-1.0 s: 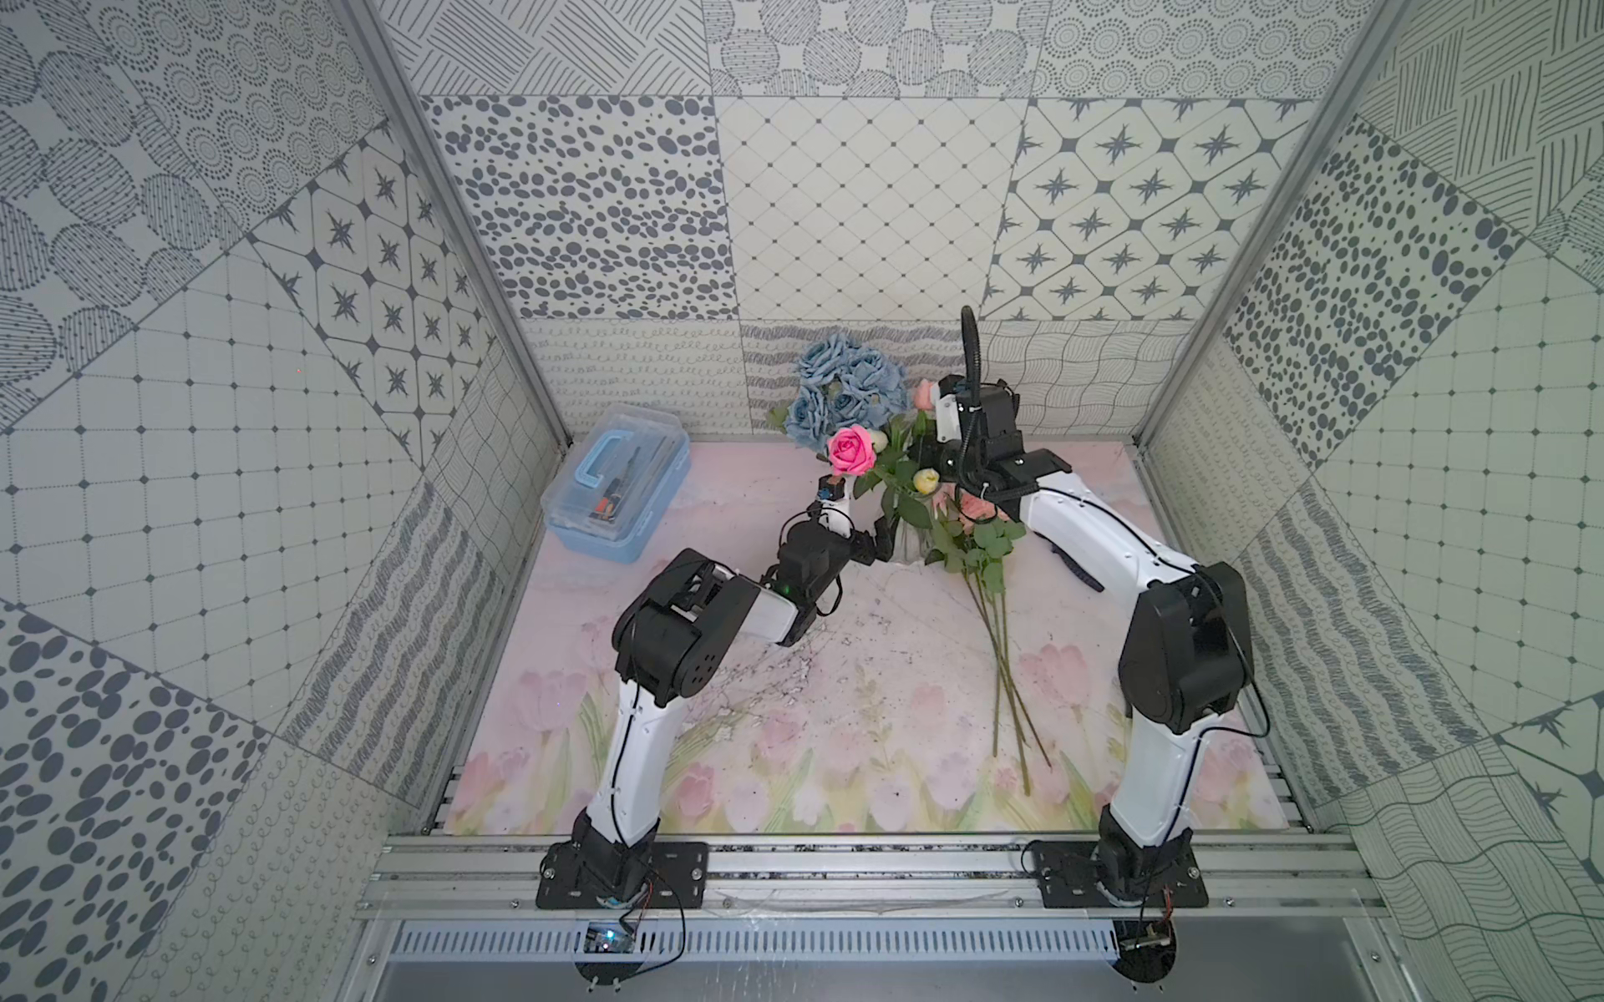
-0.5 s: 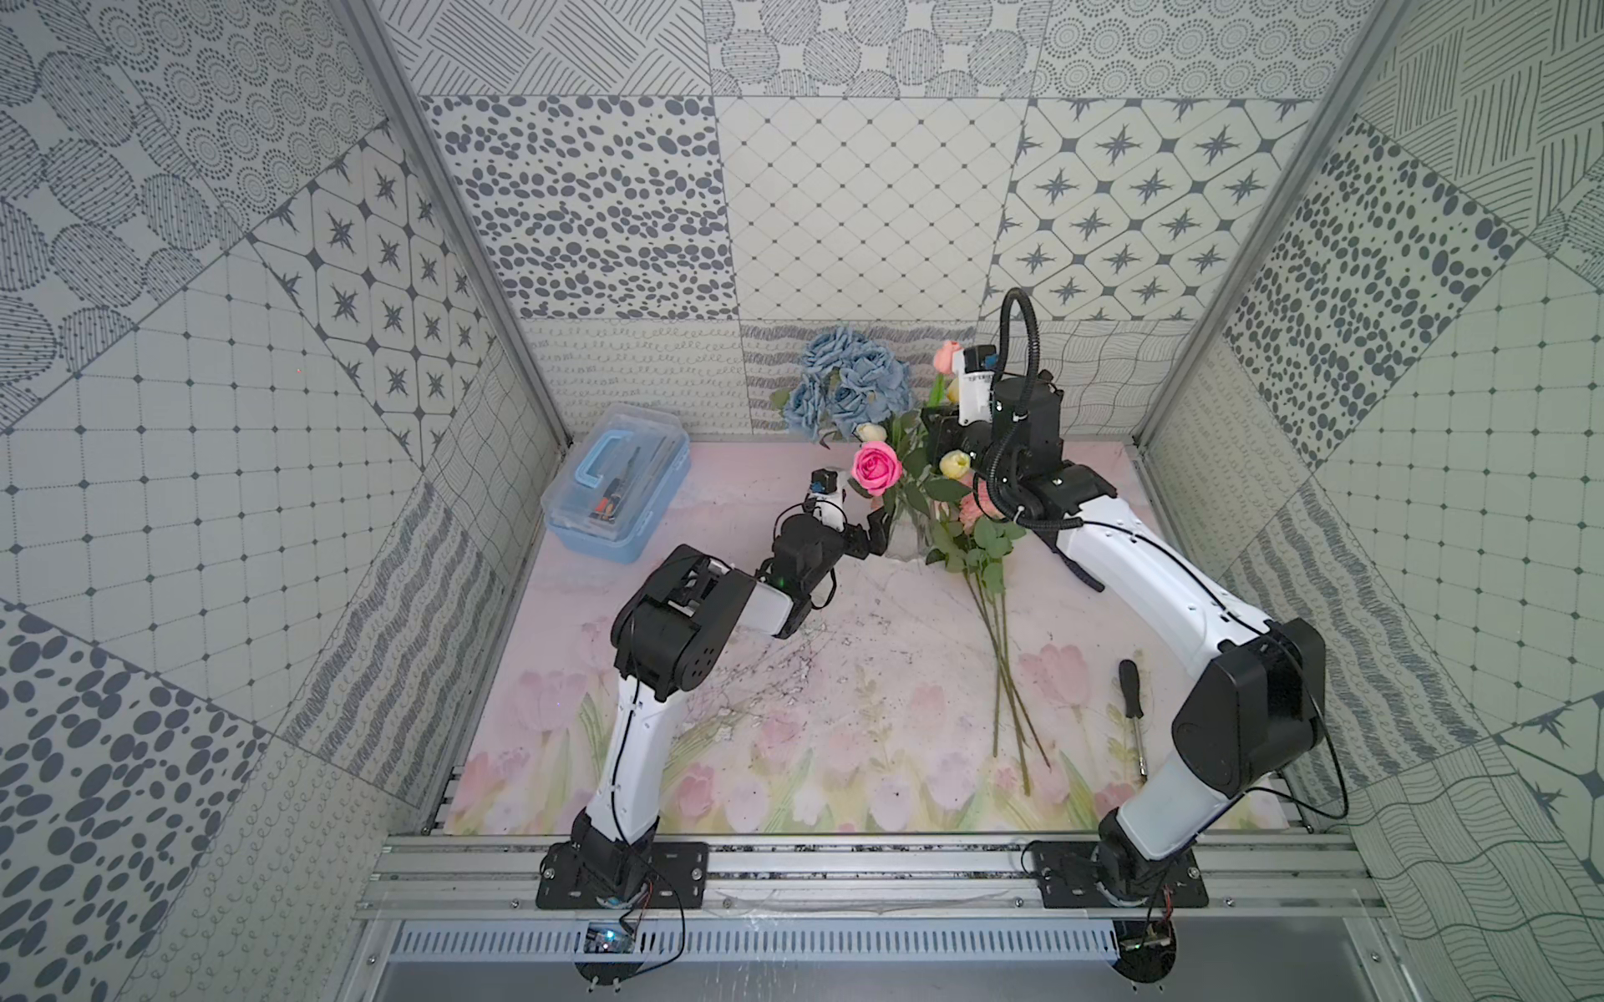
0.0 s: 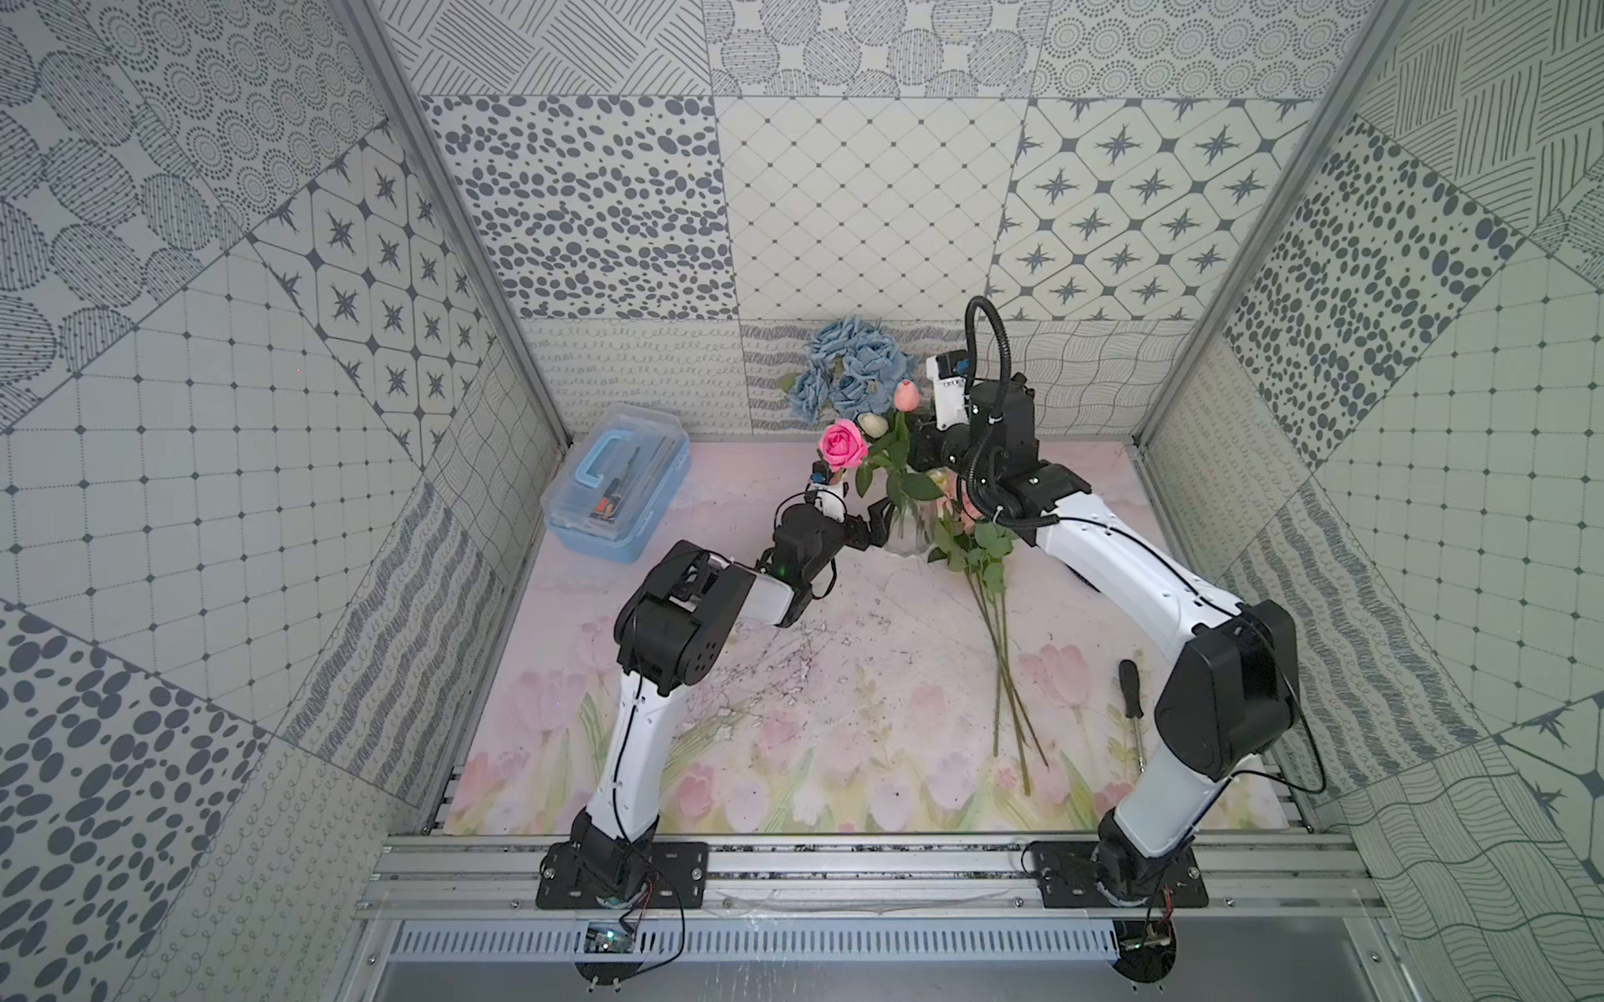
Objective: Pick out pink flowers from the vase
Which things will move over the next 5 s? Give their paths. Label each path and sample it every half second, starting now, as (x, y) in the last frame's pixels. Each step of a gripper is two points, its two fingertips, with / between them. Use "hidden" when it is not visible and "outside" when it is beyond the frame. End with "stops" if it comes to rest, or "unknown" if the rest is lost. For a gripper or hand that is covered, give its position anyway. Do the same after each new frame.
pink tulip: (905, 458) (914, 447) (945, 419) (1078, 377) (1072, 680) (1101, 694) (1111, 694) (1117, 694) (1112, 692) stops
glass vase with mixed flowers: (887, 448) (891, 443) (897, 438) (906, 431) (914, 426) stops
right gripper: (907, 438)/(912, 428) (913, 426)/(918, 416) (953, 373)/(958, 363) (1088, 313)/(1100, 303) (1129, 470)/(1148, 448) (1093, 570)/(1111, 522) (1084, 609)/(1095, 574) (1079, 650)/(1107, 652) (1086, 671)/(1112, 677) (1085, 662)/(1106, 669) (1086, 648)/(1104, 656)

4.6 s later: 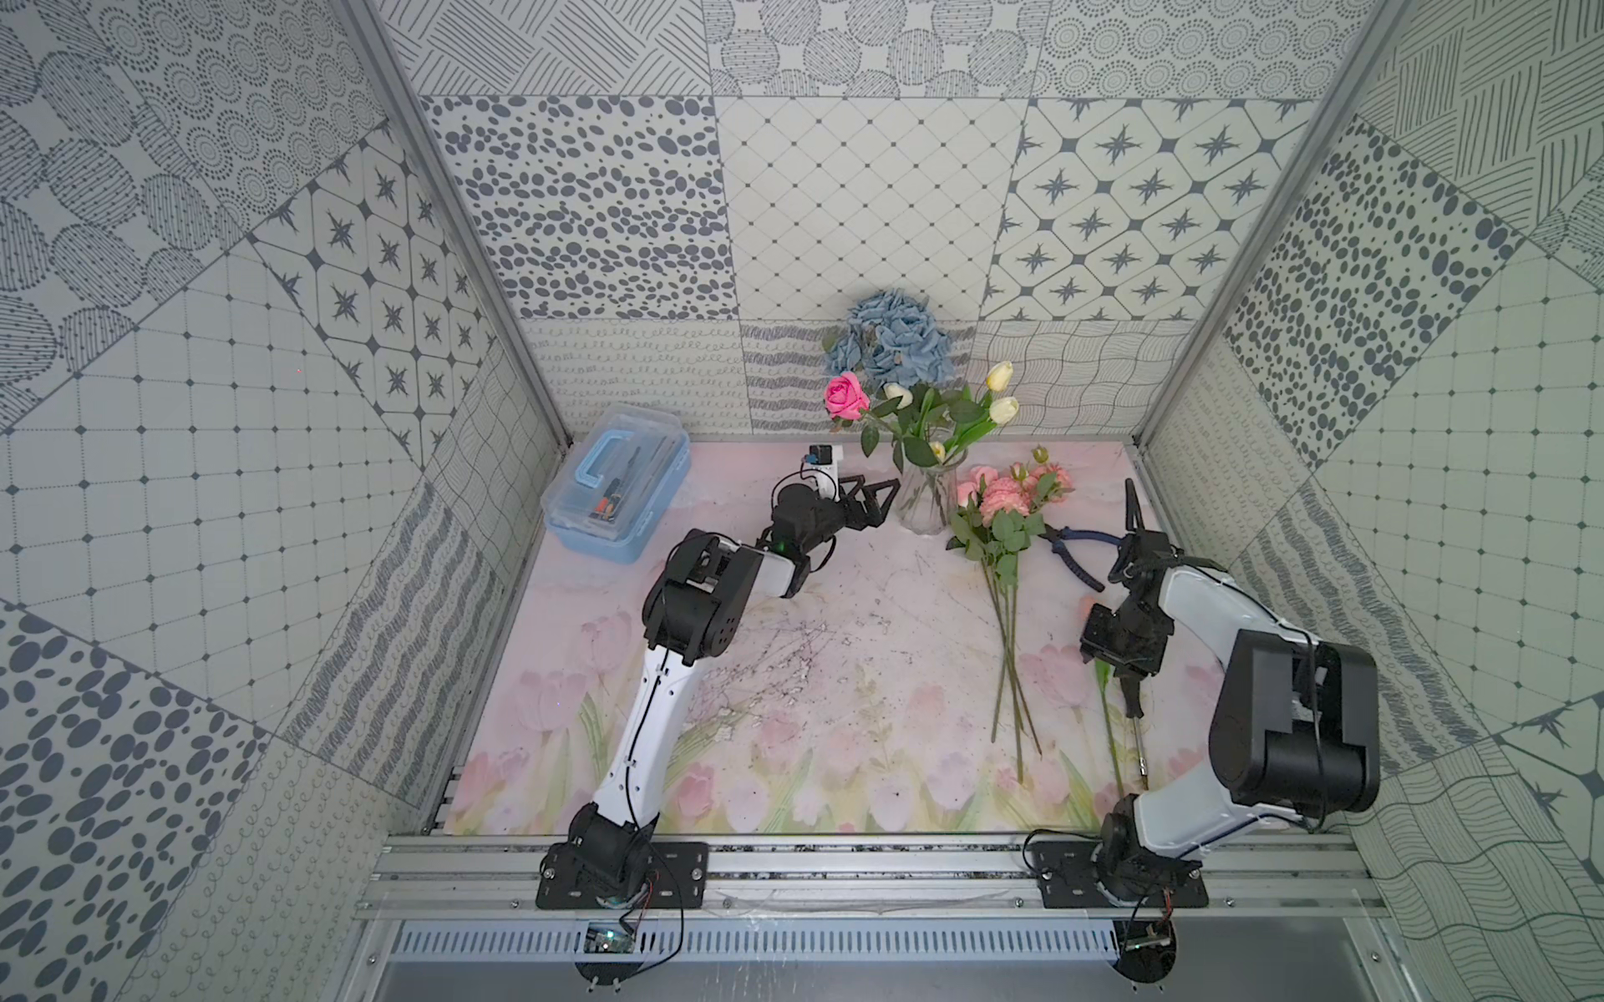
pink tulip: (1103, 689) (1103, 686) (1103, 684) (1099, 685) (1089, 670) (1059, 629) (1023, 612) (1035, 619) stops
left gripper: (875, 466)/(900, 481) (875, 466)/(900, 481) (875, 466)/(900, 481) (875, 465)/(900, 480) (875, 463)/(900, 478) (875, 462)/(900, 477) (881, 470)/(905, 485) (890, 491)/(911, 506) (861, 514)/(883, 528) (773, 534)/(804, 541) (673, 560)/(713, 561)
right gripper: (1085, 659)/(1105, 666) (1087, 645)/(1104, 653) (1086, 640)/(1102, 647) (1081, 645)/(1098, 653) (1076, 628)/(1091, 635) (1054, 579)/(1068, 585) (1029, 549)/(1039, 543) (1043, 557)/(1049, 529) (1014, 549)/(1024, 519) (999, 548)/(1011, 519) (1013, 584)/(1027, 557)

